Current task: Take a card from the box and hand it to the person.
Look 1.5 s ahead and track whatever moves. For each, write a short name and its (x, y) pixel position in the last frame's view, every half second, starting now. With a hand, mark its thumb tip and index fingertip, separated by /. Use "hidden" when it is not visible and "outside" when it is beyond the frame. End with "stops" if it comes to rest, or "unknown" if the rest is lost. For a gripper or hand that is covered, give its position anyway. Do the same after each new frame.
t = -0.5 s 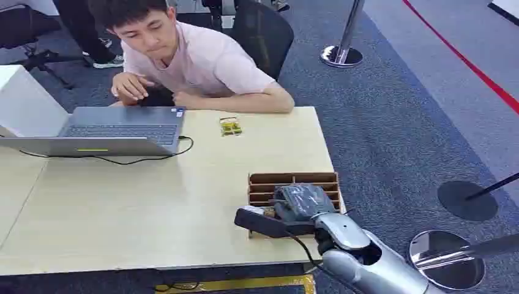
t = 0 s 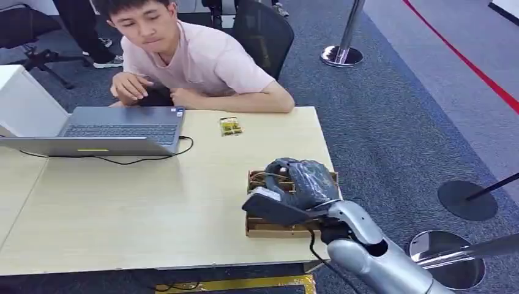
thin card: (264, 174) (234, 166) hidden hidden
gray robot hand: (268, 178)/(267, 171) (237, 169)/(234, 163) (200, 159)/(196, 153) (196, 161)/(186, 140)
human hand on the left: (153, 84)/(147, 95) (147, 79)/(143, 91) (146, 77)/(139, 89) (145, 76)/(137, 88)
human hand on the right: (172, 93)/(174, 101) (200, 113)/(204, 118) (199, 130)/(201, 136) (205, 136)/(208, 144)

